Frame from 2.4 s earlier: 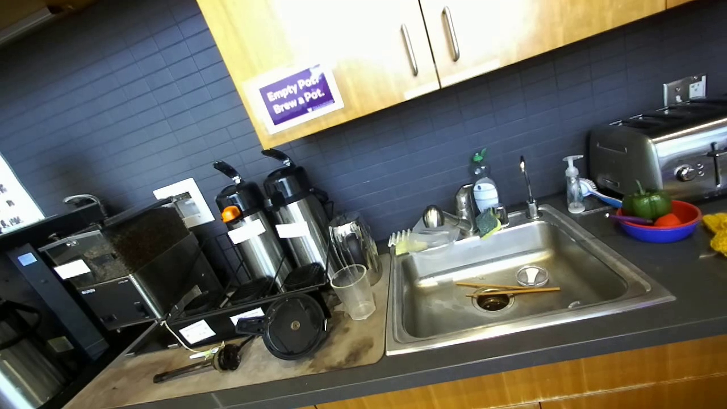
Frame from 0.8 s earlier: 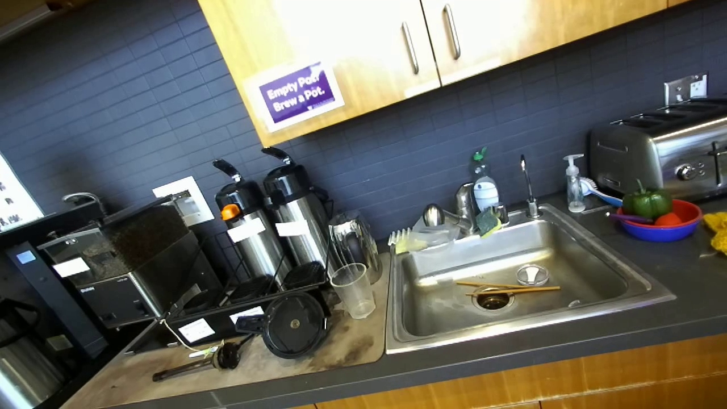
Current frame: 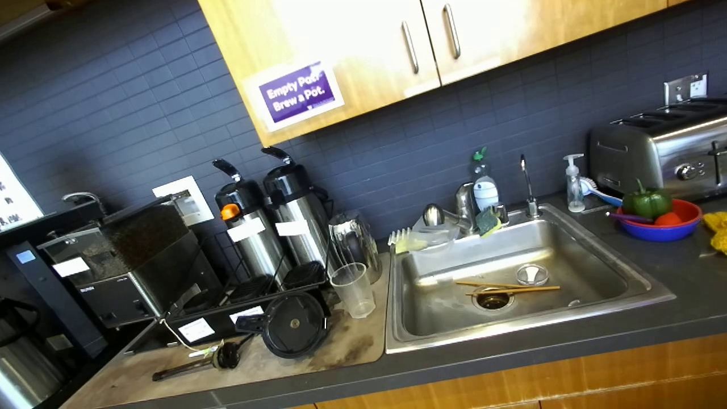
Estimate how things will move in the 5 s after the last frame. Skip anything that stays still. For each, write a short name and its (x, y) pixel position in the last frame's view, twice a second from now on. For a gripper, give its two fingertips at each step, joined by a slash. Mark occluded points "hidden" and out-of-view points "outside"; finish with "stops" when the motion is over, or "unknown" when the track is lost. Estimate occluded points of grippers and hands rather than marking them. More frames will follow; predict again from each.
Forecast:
black robot gripper: outside outside outside (705, 192)/(726, 214) (694, 194)/(726, 216) (685, 191)/(724, 212) (672, 191)/(711, 212) (657, 192)/(696, 214) (641, 194)/(680, 216) (625, 197)/(661, 220) (617, 202)/(653, 224)

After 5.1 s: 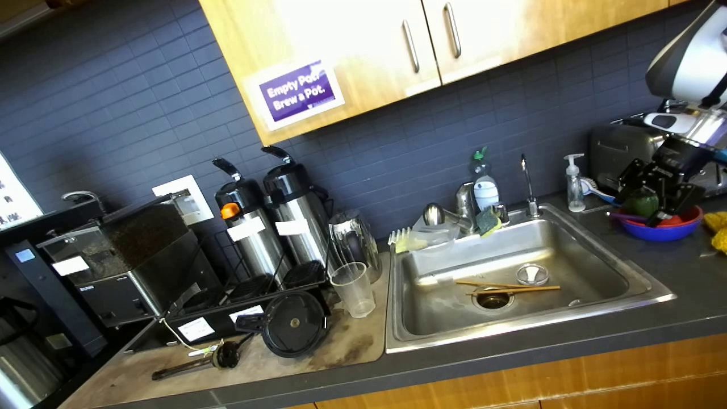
black robot gripper: (616, 203)/(651, 225) (616, 204)/(651, 226) (616, 202)/(650, 225) (614, 197)/(648, 221) (608, 198)/(641, 222) (602, 201)/(634, 225) (601, 202)/(630, 225) (605, 211)/(615, 221) (605, 210)/(611, 216) (604, 205)/(610, 210) (602, 199)/(607, 204)

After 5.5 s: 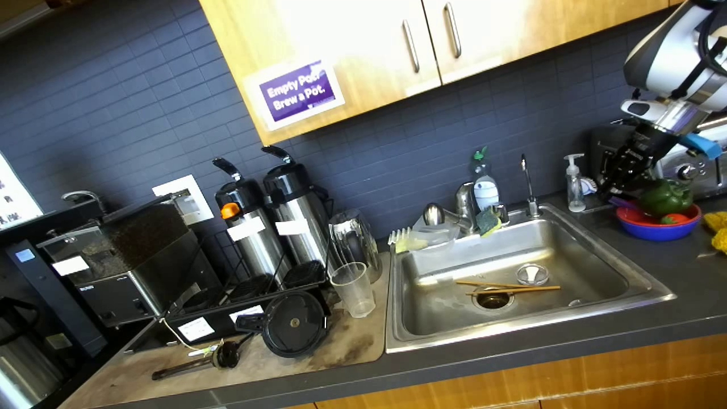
purple plastic utensil: (626, 206) (621, 203) (612, 204) (605, 198) (601, 191) (598, 183) (603, 172) (608, 158) (599, 156) (615, 159) (632, 163)
blue and red bowl: (659, 220) (659, 220) (658, 220) (648, 220) (634, 219) (620, 218) stops
green bell pepper: (665, 199) (664, 198) (651, 206) (647, 206) (640, 206) (633, 207) stops
red-orange toy fruit: (674, 223) (673, 223) (668, 224) (654, 225) (632, 224) (609, 223) (603, 222) stops
black robot gripper: (600, 194)/(605, 199) (593, 190)/(599, 195) (583, 192)/(590, 198) (576, 184)/(583, 190) (576, 173)/(583, 178) (576, 161)/(583, 167) (583, 147)/(590, 152) (597, 132)/(604, 136) (591, 128)/(598, 132) (604, 131)/(610, 136) (622, 134)/(627, 139)

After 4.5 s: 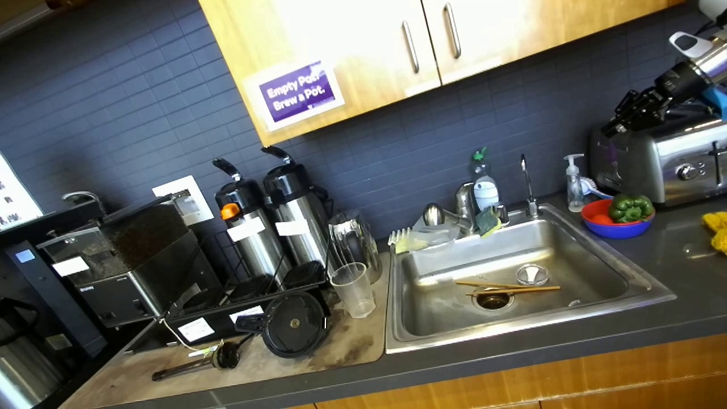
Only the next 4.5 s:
purple plastic utensil: (613, 159) (630, 163) (658, 160) (692, 142) (712, 131) hidden hidden hidden hidden hidden
black robot gripper: (603, 131)/(609, 135) (620, 134)/(625, 140) (647, 133)/(653, 137) (681, 111)/(687, 117) (701, 98)/(708, 105) outside outside outside outside outside

